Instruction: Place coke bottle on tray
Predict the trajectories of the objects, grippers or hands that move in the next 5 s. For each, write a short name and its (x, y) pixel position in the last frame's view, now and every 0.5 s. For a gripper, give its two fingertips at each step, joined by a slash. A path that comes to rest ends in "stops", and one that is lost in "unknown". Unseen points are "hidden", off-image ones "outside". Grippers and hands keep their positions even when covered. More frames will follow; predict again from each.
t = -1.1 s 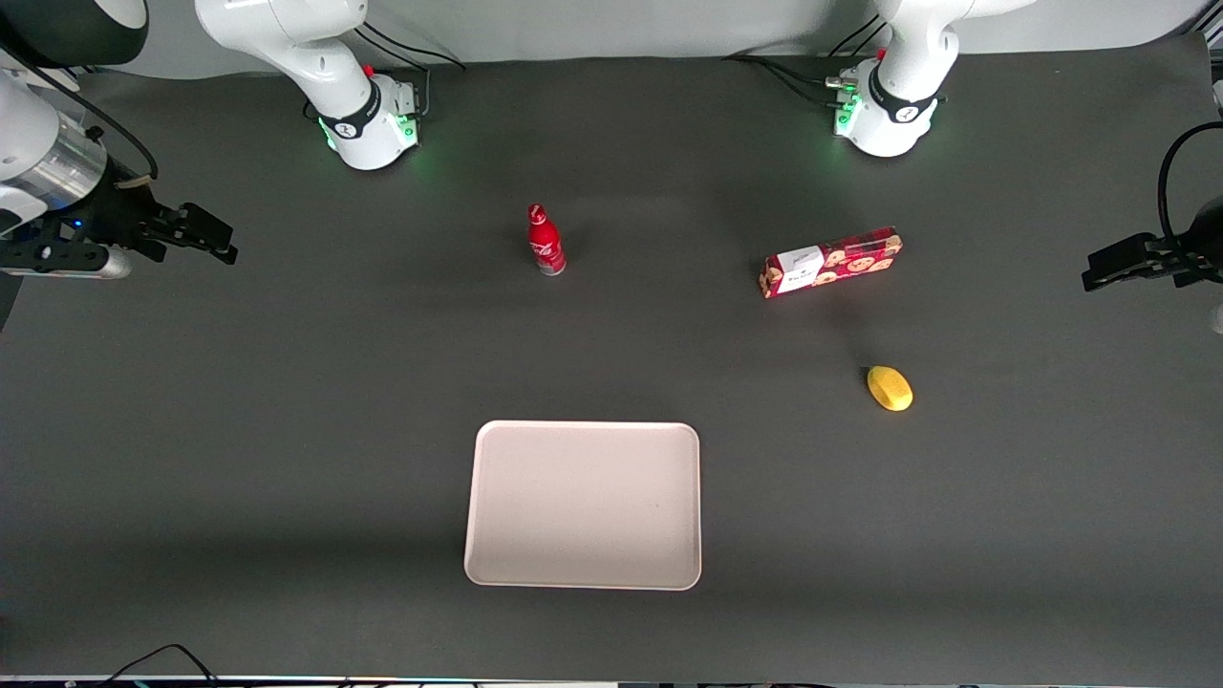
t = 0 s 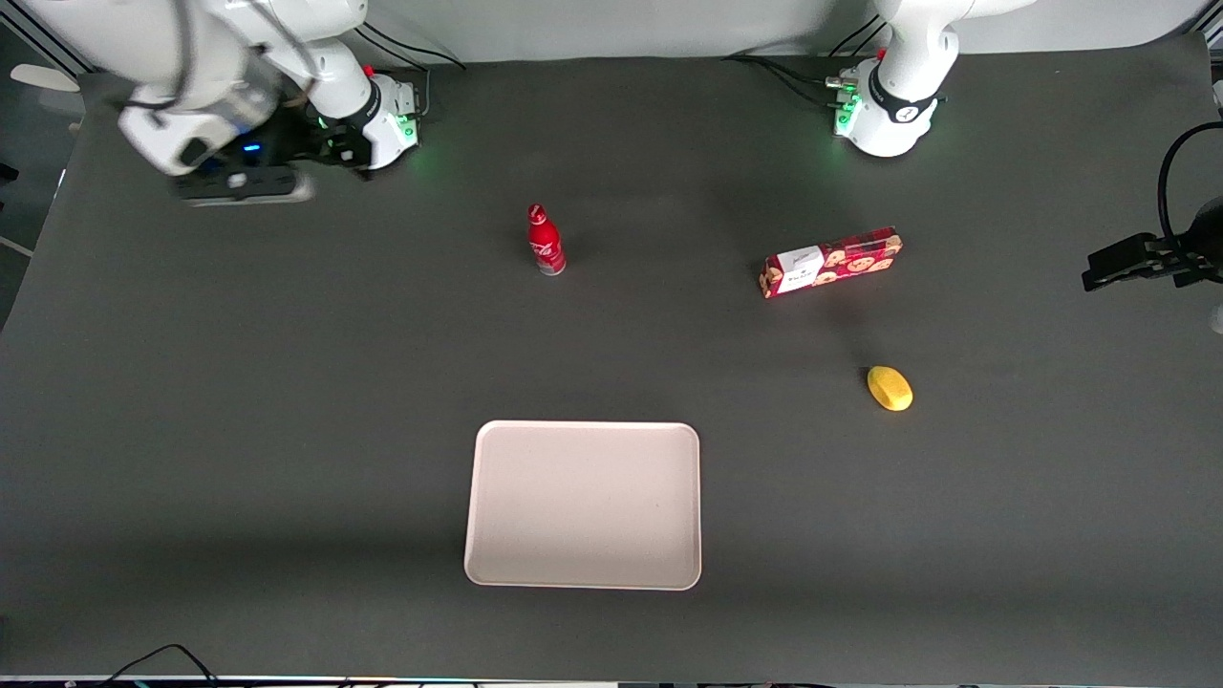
red coke bottle: (547, 241) (547, 241) (547, 241) (547, 241) (547, 241) (547, 241) (546, 241) (541, 243) (509, 241) (420, 272) (395, 344)
gripper: (299, 177)/(368, 173) (459, 167)/(517, 168) (506, 172)/(558, 176) (508, 201)/(559, 205) (513, 207)/(560, 212) (518, 210)/(557, 214) (529, 213)/(547, 215) (530, 214)/(546, 215) (492, 203)/(512, 206) (385, 228)/(409, 228) (341, 315)/(363, 315)

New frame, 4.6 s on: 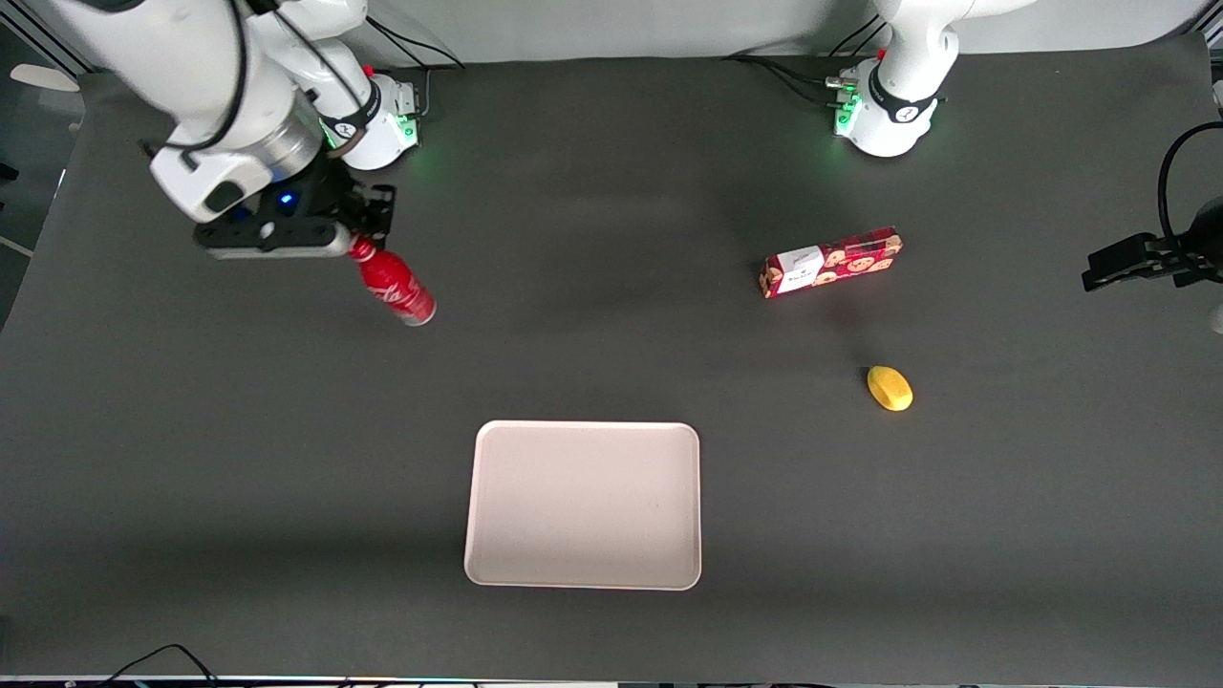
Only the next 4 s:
red coke bottle: (394, 283) (395, 366) (441, 411) (470, 437) (484, 441) (495, 444) stops
gripper: (359, 243)/(383, 242) (358, 342)/(379, 343) (420, 401)/(439, 403) (447, 415)/(465, 418) (457, 420)/(475, 423) (465, 422)/(493, 427) (424, 408)/(483, 420) (268, 295)/(344, 296) (155, 256)/(225, 255)

